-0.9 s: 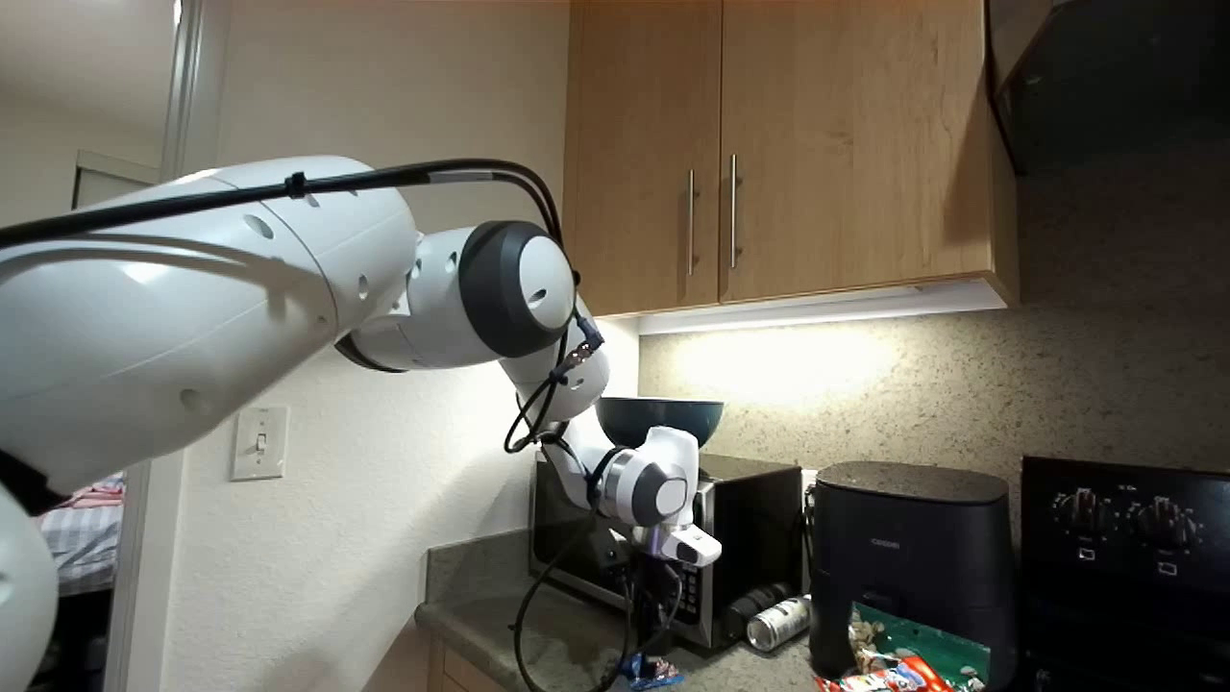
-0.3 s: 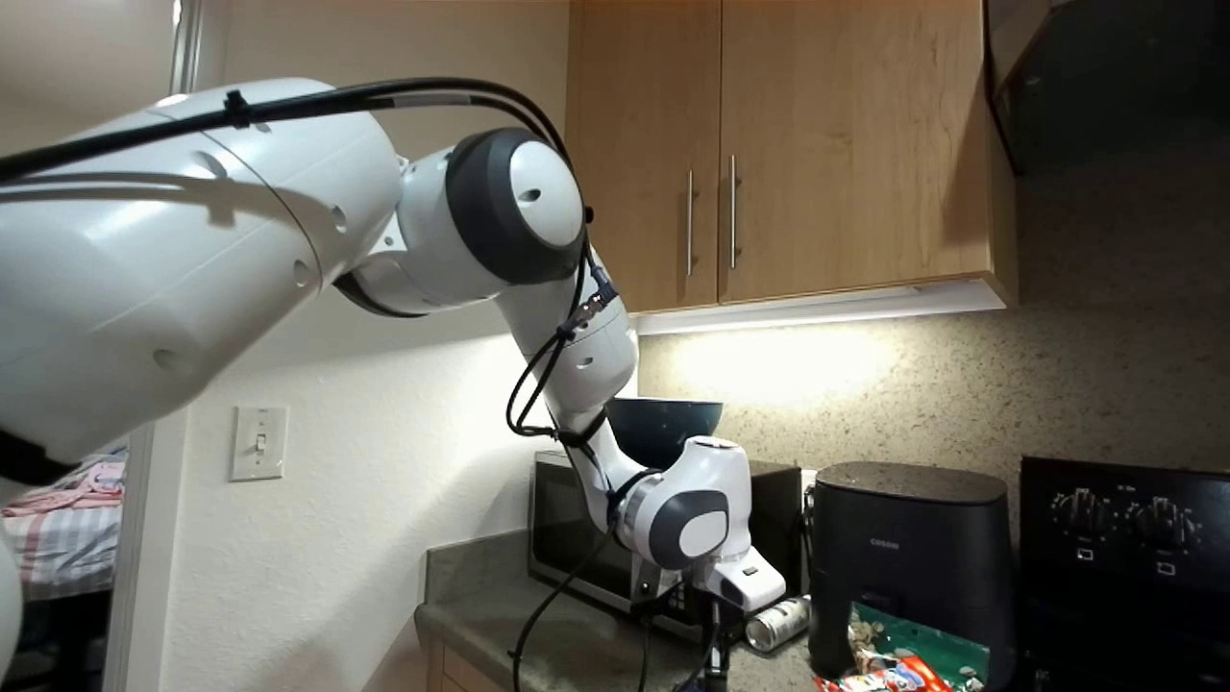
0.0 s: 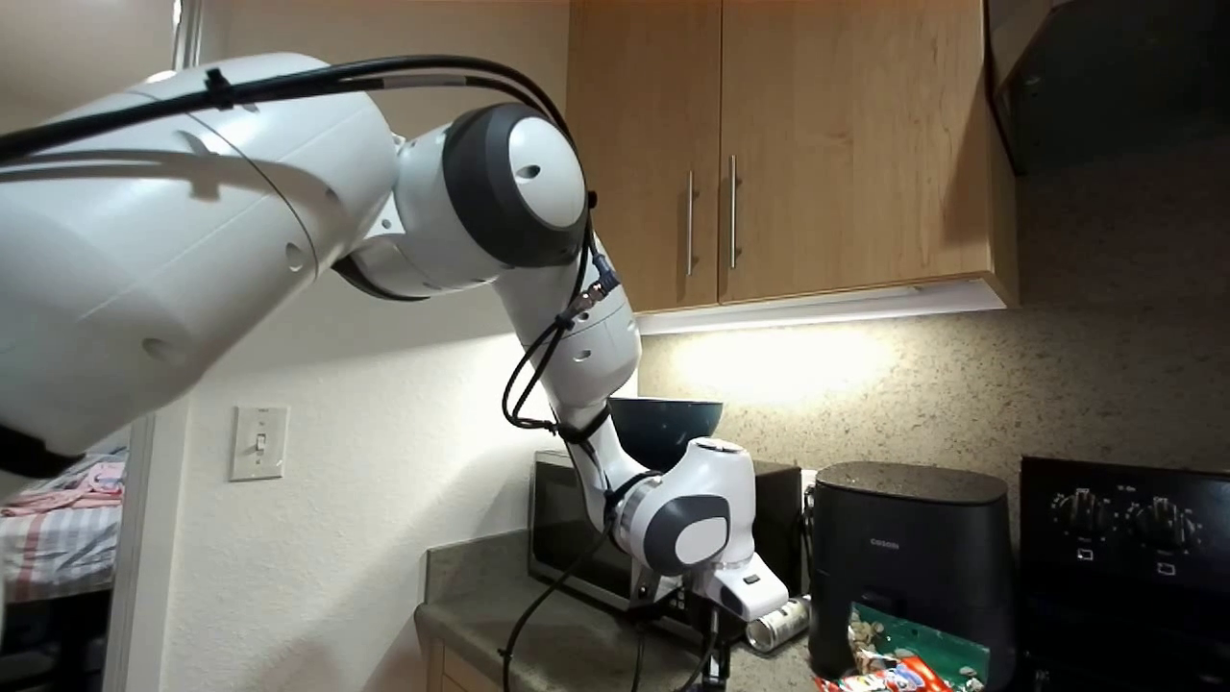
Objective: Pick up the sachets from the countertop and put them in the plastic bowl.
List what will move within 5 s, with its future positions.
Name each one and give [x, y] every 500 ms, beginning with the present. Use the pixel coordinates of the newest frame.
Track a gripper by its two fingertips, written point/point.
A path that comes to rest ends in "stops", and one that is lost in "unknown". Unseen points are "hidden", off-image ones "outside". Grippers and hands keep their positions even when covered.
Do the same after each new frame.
blue sachet: hidden [751, 686] hidden hidden [758, 671] [765, 650] [780, 664] [808, 646] [853, 638] [877, 657] [867, 678]
green snack bag: [919, 655] [920, 656] [944, 661] [934, 660] stops
red and white sachet: [892, 677] [894, 677] [930, 684] stops
gripper: outside outside/[760, 689] outside outside [751, 673]/[753, 666] [764, 649]/[767, 642] [769, 665]/[773, 657] [781, 654]/[784, 647] [831, 633]/[836, 625] [878, 659]/[884, 650] [834, 671]/[841, 663]

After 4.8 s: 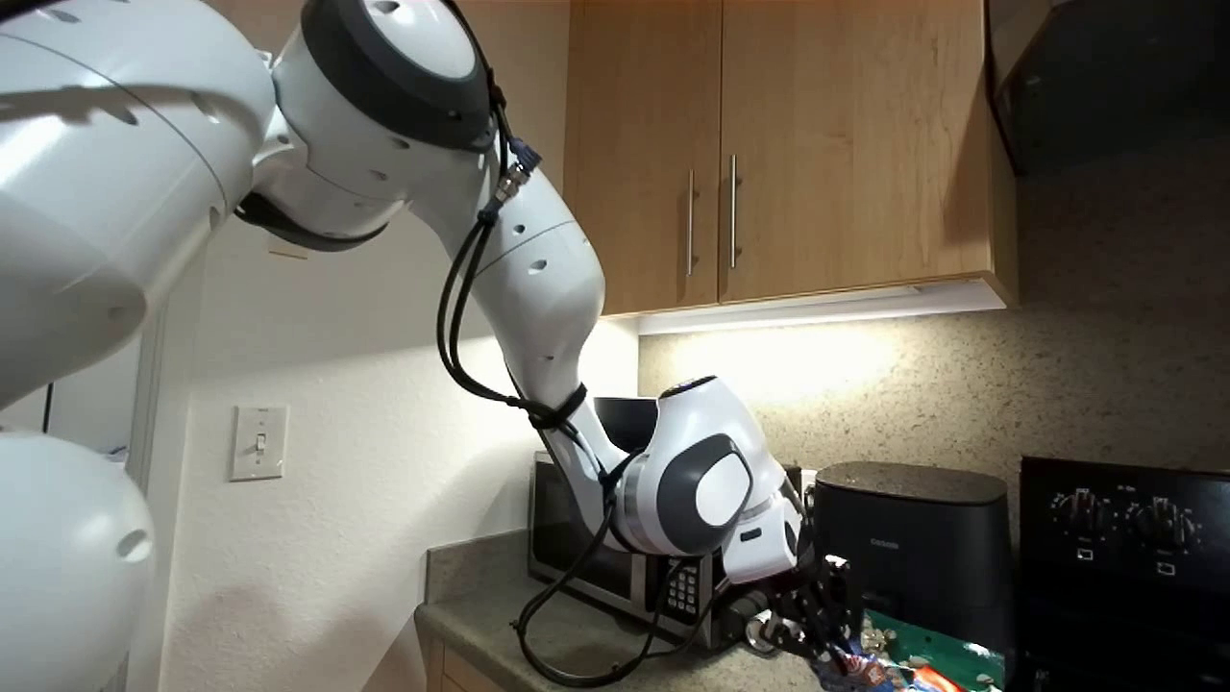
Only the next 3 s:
blue sachet: [857, 675] [882, 683] [895, 685] [888, 682] stops
gripper: [843, 667]/[849, 659] [865, 688]/[872, 681] outside outside/[905, 687] outside/[910, 654] [811, 673]/[858, 618] [811, 674]/[858, 619]

